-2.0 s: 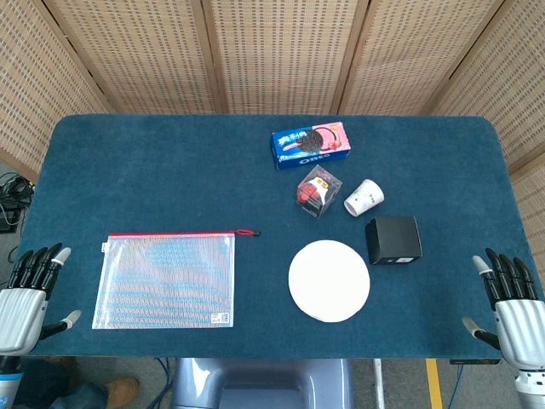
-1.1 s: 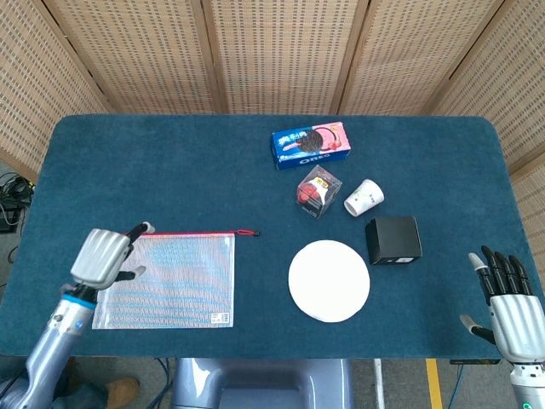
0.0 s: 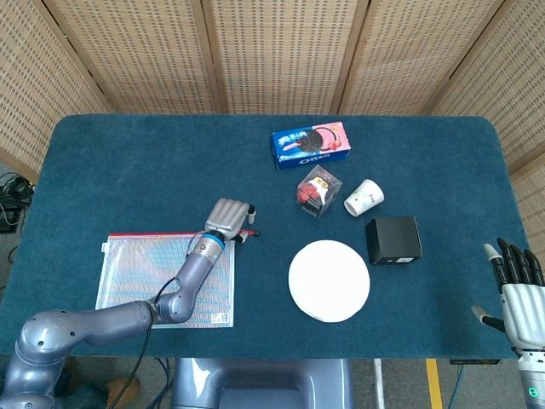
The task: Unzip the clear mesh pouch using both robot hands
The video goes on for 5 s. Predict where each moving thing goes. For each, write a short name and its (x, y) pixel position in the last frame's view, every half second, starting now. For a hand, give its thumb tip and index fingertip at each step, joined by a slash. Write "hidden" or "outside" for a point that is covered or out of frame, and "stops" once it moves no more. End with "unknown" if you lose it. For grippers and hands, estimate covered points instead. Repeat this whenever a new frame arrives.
clear mesh pouch with red zipper: (165, 280) (165, 280) (165, 280) (165, 280) (166, 280) (170, 280) (179, 277) (195, 275) (201, 275) stops
left robot hand: (245, 235)/(251, 222) (247, 238)/(253, 227) (248, 238)/(252, 230) (247, 237)/(249, 230) (245, 234)/(248, 228) (242, 229)/(245, 224) (241, 226)/(243, 222) (249, 229)/(251, 224) (255, 231)/(258, 226) (260, 234)/(262, 230) (262, 237)/(264, 232)
right robot hand: (473, 307)/(486, 245) (473, 306)/(486, 245) (473, 306)/(486, 244) (473, 306)/(487, 244) (472, 307)/(486, 245) (456, 302)/(465, 240) (401, 287)/(399, 227) (324, 284)/(318, 237) (275, 277)/(271, 237) (260, 269)/(262, 239) (256, 263)/(260, 240)

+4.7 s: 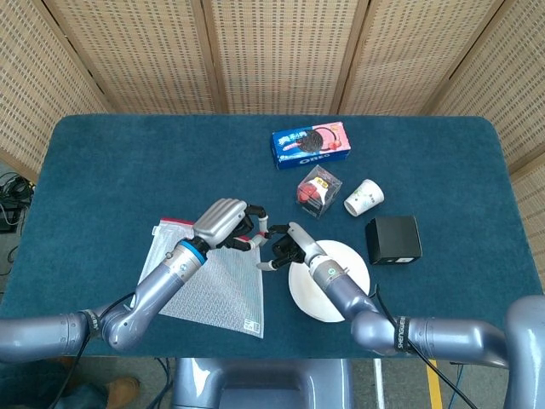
clear mesh pouch with red zipper: (203, 276) (203, 277) (205, 277) (210, 275) (213, 273) (216, 274) (222, 275) (233, 275) (247, 263) (261, 246) (275, 232)
left robot hand: (261, 235)/(263, 231) (262, 238)/(264, 233) (263, 239)/(264, 234) (262, 239)/(264, 234) (258, 235)/(260, 230) (252, 228)/(253, 224) (243, 224)/(245, 220) (238, 224)/(241, 219) (220, 219)/(223, 214) (198, 212)/(200, 207) (182, 205)/(184, 200)
right robot hand: (258, 265)/(261, 240) (254, 262)/(259, 240) (255, 256)/(258, 241) (259, 250)/(258, 241) (261, 246)/(260, 238) (262, 243)/(262, 234) (264, 238)/(265, 229) (265, 230)/(266, 221) (281, 215)/(282, 205) (308, 201)/(311, 191) (338, 190)/(341, 179)

